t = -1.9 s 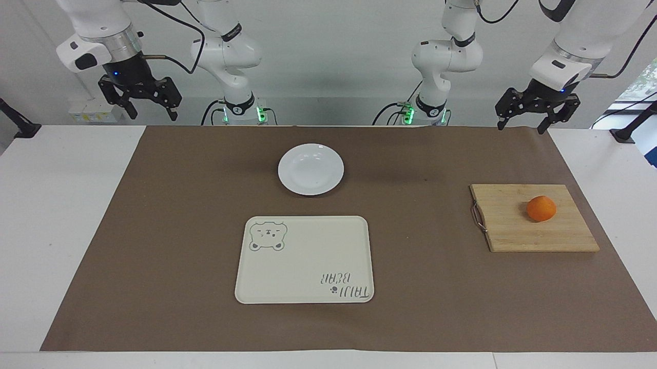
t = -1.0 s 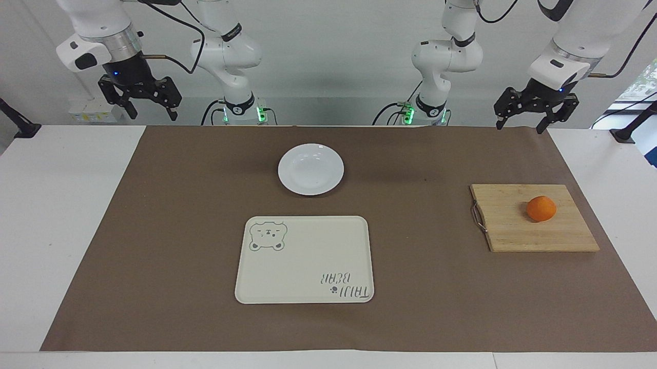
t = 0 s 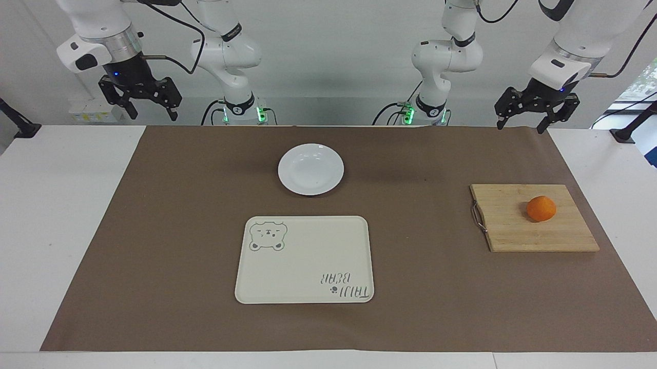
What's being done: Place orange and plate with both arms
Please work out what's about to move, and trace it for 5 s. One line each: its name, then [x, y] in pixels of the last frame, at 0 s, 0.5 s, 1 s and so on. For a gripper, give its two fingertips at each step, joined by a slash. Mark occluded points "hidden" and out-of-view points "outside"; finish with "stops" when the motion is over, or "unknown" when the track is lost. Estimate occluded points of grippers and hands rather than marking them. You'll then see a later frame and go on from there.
orange: [541, 208] [541, 208] [541, 208] [541, 208] [541, 208] [541, 208] [541, 208] [542, 209] [542, 209] [542, 208] [506, 208]
robot's left gripper: [503, 126]/[541, 129] [507, 128]/[545, 131] [527, 155]/[562, 158] [536, 181]/[569, 184] [542, 206]/[572, 208] [542, 215]/[571, 216] [534, 220]/[561, 221] [531, 214]/[557, 216] [531, 212]/[555, 213] [536, 210]/[558, 212] [509, 204]/[534, 210]

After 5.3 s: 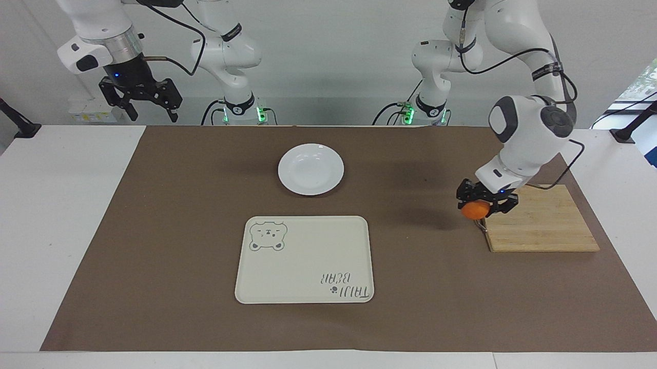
orange: [475, 207] [423, 202] [356, 181] [321, 168] [313, 166] [314, 165] [314, 165] [314, 165] [316, 165] stops
robot's left gripper: [458, 208]/[483, 215] [366, 194]/[389, 201] [315, 173]/[335, 181] [302, 169]/[321, 176] [301, 167]/[326, 175] [351, 179]/[379, 186] [440, 182]/[473, 190] [483, 154]/[521, 160] [504, 150]/[543, 154] [498, 148]/[535, 152] [497, 145]/[534, 148]
robot's right gripper: [136, 118]/[173, 119] [137, 118]/[174, 120] [147, 124]/[183, 121] [169, 145]/[203, 139] [207, 171]/[235, 163] [239, 178]/[264, 170] [266, 187]/[289, 179] [271, 182]/[293, 174] [283, 177]/[299, 170] [289, 174]/[294, 172] [289, 176]/[291, 175]

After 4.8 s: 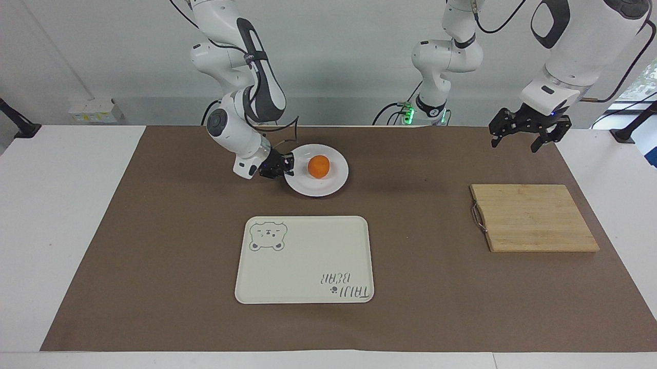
orange: [319, 166] [319, 169] [319, 173] [327, 179] [337, 193] [328, 234] [321, 249] stops
white plate: [316, 170] [315, 172] [311, 176] [312, 179] [318, 193] [310, 228] [312, 238] [308, 244] stops
robot's right gripper: [289, 175]/[294, 173] [287, 177]/[290, 176] [284, 178]/[287, 177] [284, 181]/[286, 179] [288, 190]/[290, 189] [279, 226]/[280, 225] [283, 241]/[284, 240] [274, 243]/[276, 242] [276, 243]/[277, 242] [269, 247]/[278, 243] [235, 249]/[260, 240]

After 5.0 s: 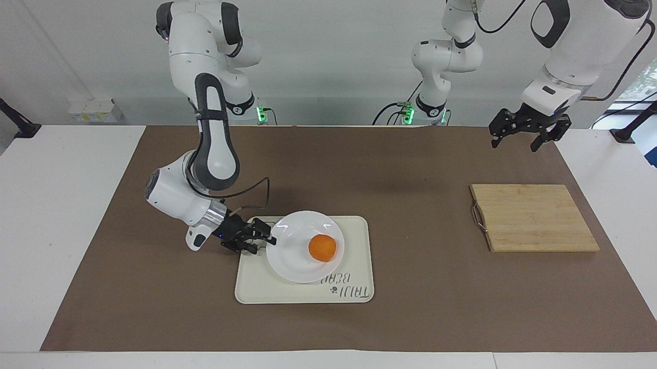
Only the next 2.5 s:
robot's right gripper: [237, 250]/[262, 240] [199, 212]/[229, 210] [155, 170]/[184, 176] [141, 132]/[174, 138] [132, 111]/[169, 115] [140, 108]/[176, 111]

